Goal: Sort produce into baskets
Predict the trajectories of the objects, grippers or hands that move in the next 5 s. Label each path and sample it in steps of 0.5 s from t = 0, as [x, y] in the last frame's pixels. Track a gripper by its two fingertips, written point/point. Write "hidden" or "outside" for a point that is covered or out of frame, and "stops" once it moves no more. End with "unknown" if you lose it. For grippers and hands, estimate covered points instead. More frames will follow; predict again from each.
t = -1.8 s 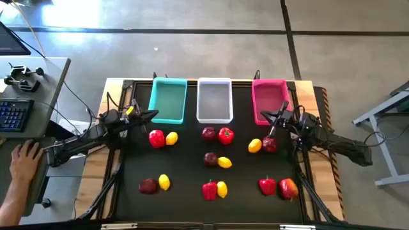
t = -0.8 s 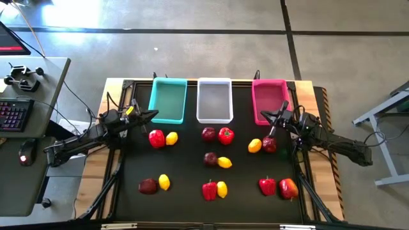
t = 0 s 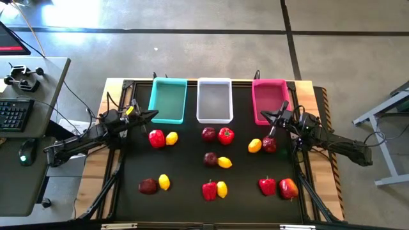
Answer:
dark red apple: [208, 134] [208, 134] [208, 134] [208, 134] [208, 134] [208, 134] [208, 134] [208, 134] [208, 134] [209, 135] [205, 143]
robot's left gripper: [159, 112]/[159, 112] [159, 112]/[159, 112] [168, 120]/[168, 120] [183, 124]/[183, 124] [200, 127]/[200, 128] [209, 126]/[209, 131] [209, 125]/[210, 132] [207, 127]/[208, 132] [208, 128]/[208, 131] [210, 130]/[210, 133] [209, 132]/[209, 132]

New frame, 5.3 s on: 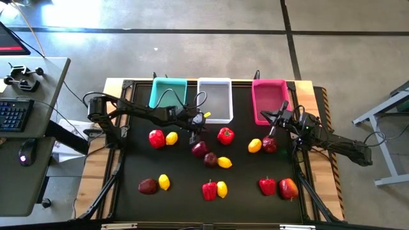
dark red apple: [200, 149] [201, 149] [202, 149] [203, 147] [205, 143] [207, 141] [210, 141] [212, 142] [212, 142] [213, 140] [215, 139]
robot's left gripper: [209, 132]/[209, 132] [196, 138]/[196, 142] [192, 147]/[197, 156] [193, 145]/[200, 153] [193, 139]/[198, 147] [196, 134]/[202, 144] [202, 135]/[206, 145] [204, 138]/[208, 148] [204, 137]/[208, 147] [205, 135]/[209, 145] [206, 135]/[208, 142]

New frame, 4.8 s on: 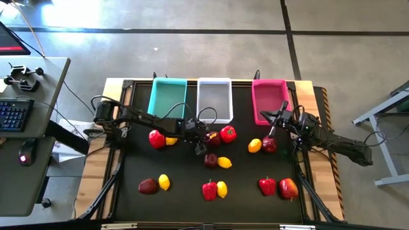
robot's left gripper: [205, 134]/[209, 144] [206, 137]/[207, 140] [205, 138]/[206, 142] [209, 135]/[208, 139] [222, 130]/[222, 130] [221, 130]/[221, 130] [214, 130]/[214, 130] [209, 127]/[209, 127] [206, 132]/[206, 141] [209, 131]/[209, 143] [211, 133]/[211, 144]

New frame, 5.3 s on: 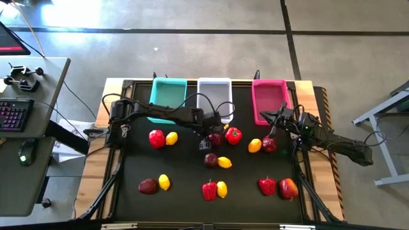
robot's left gripper: [212, 131]/[212, 142] [214, 131]/[214, 142] [213, 133]/[213, 140] [210, 128]/[210, 135] [210, 117]/[210, 119] [213, 129]/[213, 130] [212, 132]/[214, 140] [212, 133]/[213, 142] [211, 129]/[213, 139] [212, 132]/[213, 142] [211, 135]/[213, 142]

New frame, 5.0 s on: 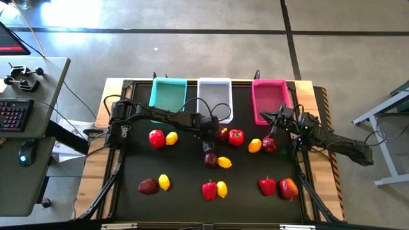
dark red apple: [220, 134] [220, 134] [219, 134] [220, 134] [220, 134] [221, 134] [222, 134] [223, 134] [227, 138] [232, 151] [231, 152]
robot's left gripper: [211, 135]/[213, 142] [210, 128]/[210, 133] [216, 122]/[216, 125] [217, 125]/[216, 134] [219, 127]/[217, 137] [219, 128]/[217, 138] [219, 130]/[217, 139] [217, 132]/[216, 138] [214, 134]/[214, 138] [216, 134]/[216, 135] [222, 128]/[222, 128]

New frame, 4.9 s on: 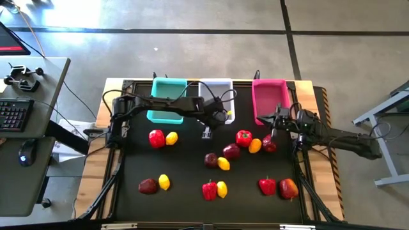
dark red apple: [231, 151] [231, 152] [231, 152] [231, 152] [231, 152] [229, 151] [228, 151] [226, 150] [224, 150] [218, 126] [220, 91]
robot's left gripper: [220, 128]/[220, 128] [221, 128]/[221, 128] [212, 127]/[212, 127] [212, 129]/[212, 129] [211, 130]/[211, 130] [210, 131]/[210, 131] [208, 130]/[208, 130] [206, 130]/[206, 130] [206, 129]/[206, 129] [199, 123]/[199, 123] [194, 115]/[194, 115]
robot's right gripper: [256, 118]/[256, 118] [250, 125]/[250, 125] [240, 136]/[240, 132] [233, 149]/[233, 137] [232, 156]/[233, 142] [233, 155]/[233, 142] [231, 155]/[230, 144] [229, 155]/[229, 142] [227, 155]/[224, 144] [221, 128]/[219, 116] [222, 96]/[223, 86]

